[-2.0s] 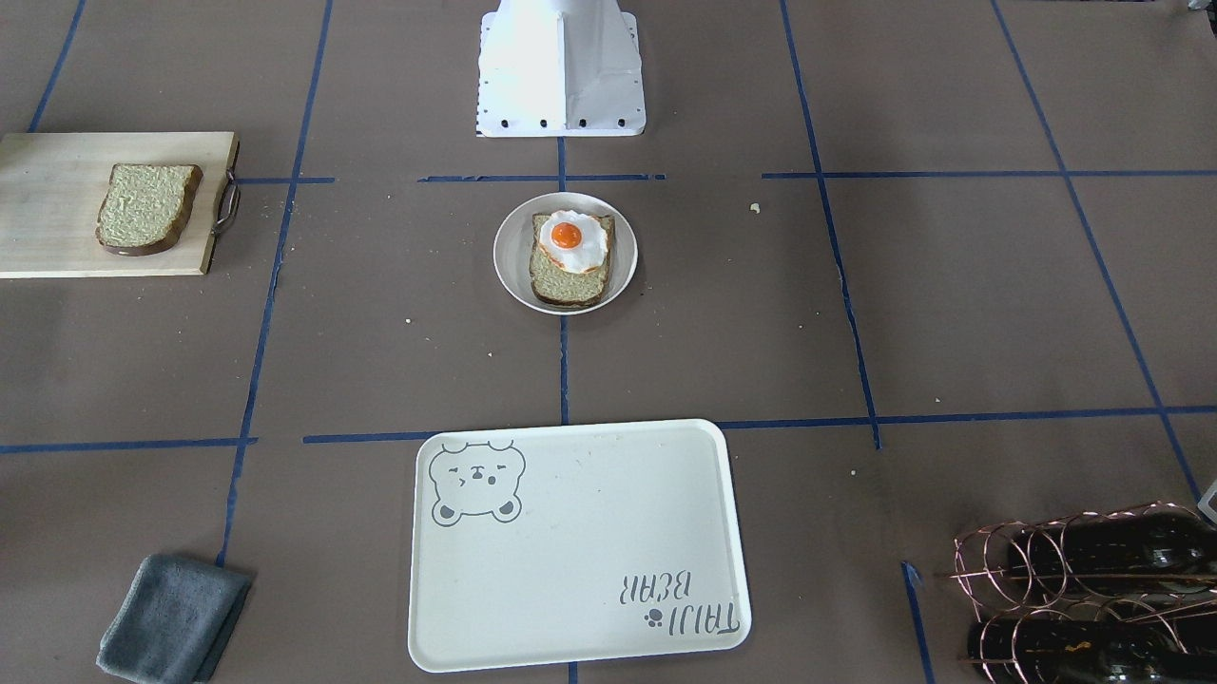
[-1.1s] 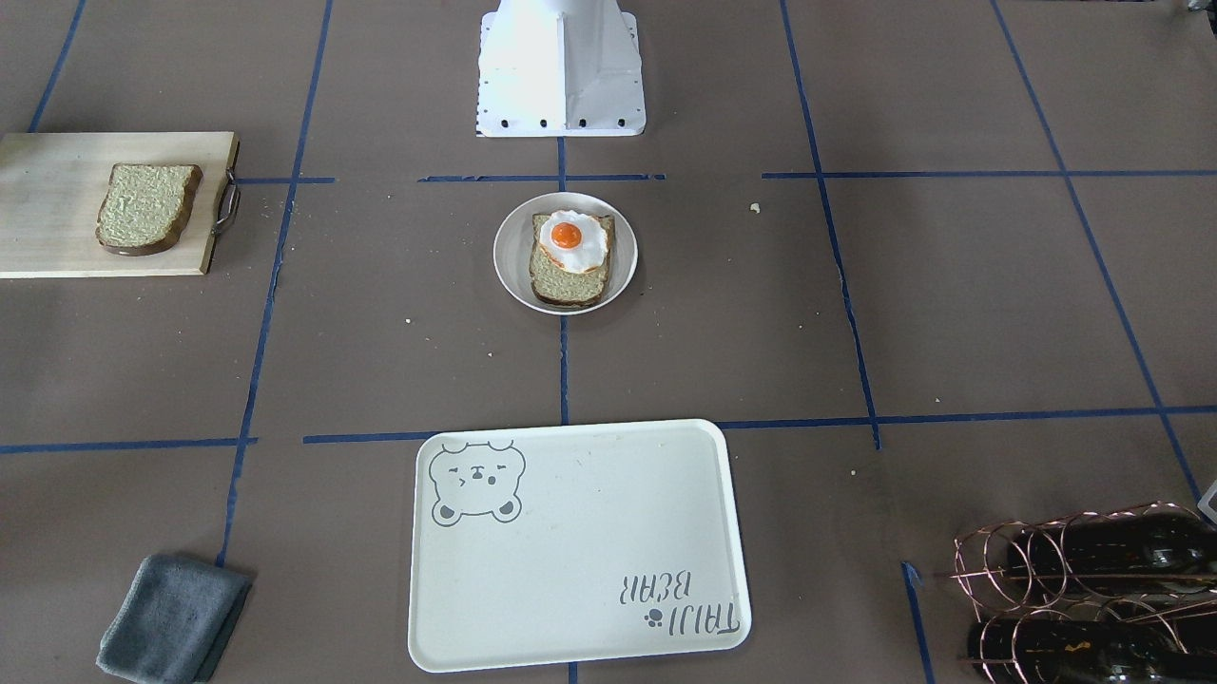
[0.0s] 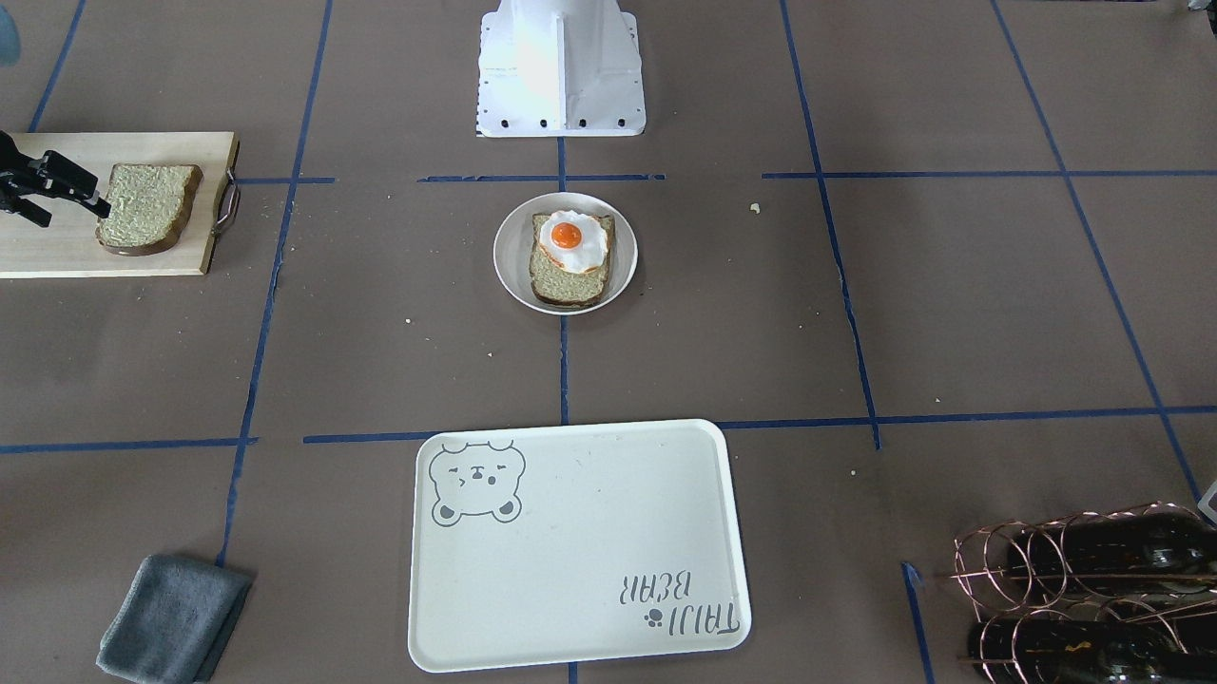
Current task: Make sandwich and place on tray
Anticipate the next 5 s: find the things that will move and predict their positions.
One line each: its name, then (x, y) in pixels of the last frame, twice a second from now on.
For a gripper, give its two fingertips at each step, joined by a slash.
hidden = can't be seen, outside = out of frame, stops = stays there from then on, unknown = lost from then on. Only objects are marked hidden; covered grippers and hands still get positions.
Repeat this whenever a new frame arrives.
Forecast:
plain bread slice: (148, 207) (148, 207) (148, 207) (148, 207) (155, 207) (166, 206) (177, 206) (245, 218) (383, 238) (528, 245) (555, 244)
robot's right gripper: (107, 213)/(53, 222) (131, 210)/(81, 217) (132, 211)/(93, 215) (127, 209)/(90, 212) (125, 209)/(94, 211) (117, 210)/(108, 211) (129, 207)/(122, 208) (186, 213)/(183, 214) (366, 239)/(363, 240) (498, 245)/(495, 246) (528, 241)/(525, 242)

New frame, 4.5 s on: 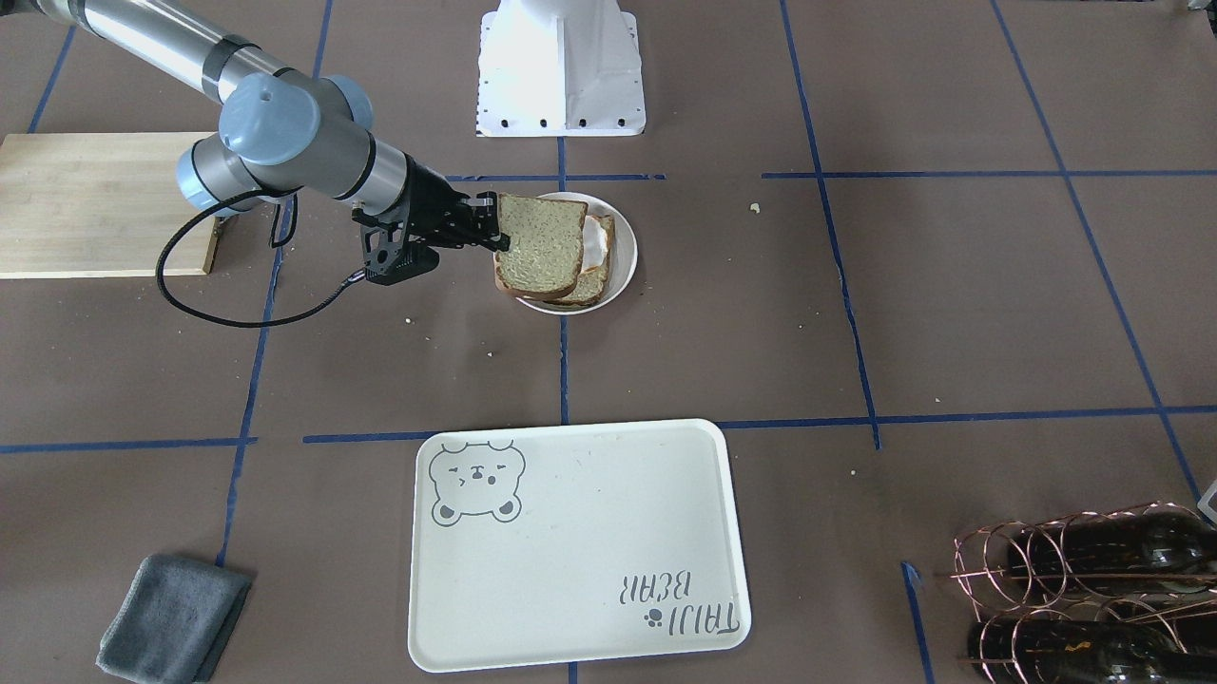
plain bread slice: (540, 245) (557, 244) (569, 243) stops
robot's left gripper: outside outside outside outside outside (1120, 232)/(1067, 207) (846, 235)/(800, 221) (686, 237)/(643, 230) (646, 237)/(617, 233) (631, 236)/(616, 234) (625, 240)/(614, 239)
robot's right gripper: (503, 245)/(500, 246) (529, 241)/(526, 242) (534, 241)/(531, 243) (536, 243)/(530, 245) (549, 234)/(505, 250) (463, 233)/(413, 250) (350, 247)/(302, 257) (322, 253)/(274, 260) stops

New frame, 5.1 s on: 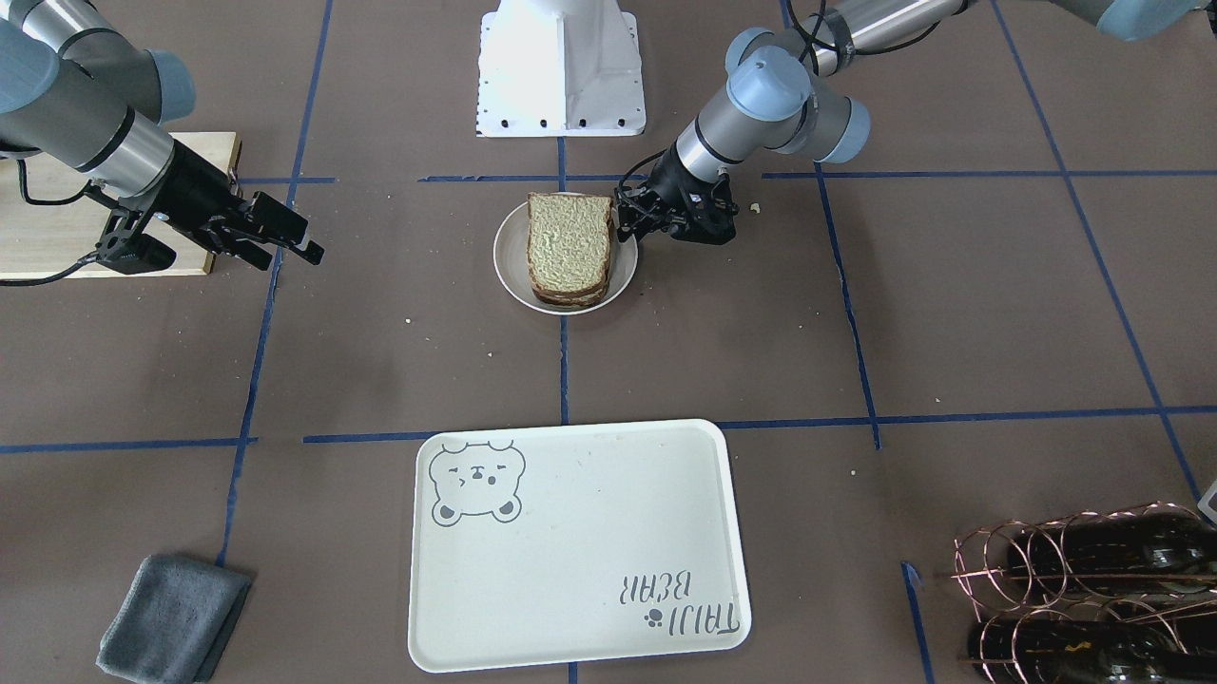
plain bread slice: (569, 243) (566, 243) (560, 250) (553, 301) (548, 402) (551, 472) (564, 508) (565, 519) stops
round white plate: (565, 253) (562, 254) (558, 259) (553, 308) (547, 406) (550, 476) (563, 512) (565, 522) stops
robot's left gripper: (625, 242)/(614, 240) (621, 250)/(612, 249) (612, 252)/(610, 252) (607, 264)/(605, 264) (586, 345)/(584, 346) (603, 444)/(601, 446) (611, 468)/(609, 470) (620, 466)/(607, 476) (696, 433)/(682, 439) (916, 366)/(900, 364) outside/(1200, 322)
robot's right gripper: (318, 259)/(271, 264) (318, 259)/(271, 264) (318, 259)/(271, 265) (305, 254)/(258, 259) (276, 244)/(232, 251) (257, 234)/(215, 242) (255, 233)/(213, 242) (252, 235)/(210, 244) (212, 242)/(172, 248) (93, 272)/(48, 274) outside

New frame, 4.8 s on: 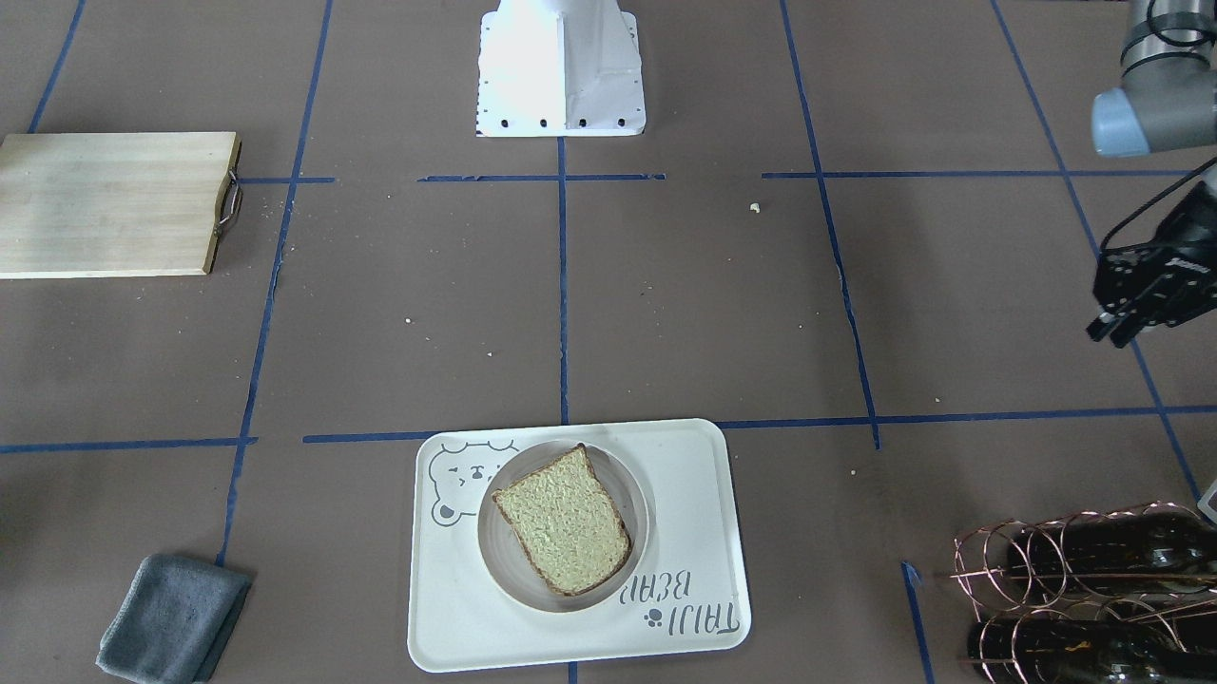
robot's left gripper: (1114, 344)/(1093, 338) outside outside outside outside outside outside outside outside stops

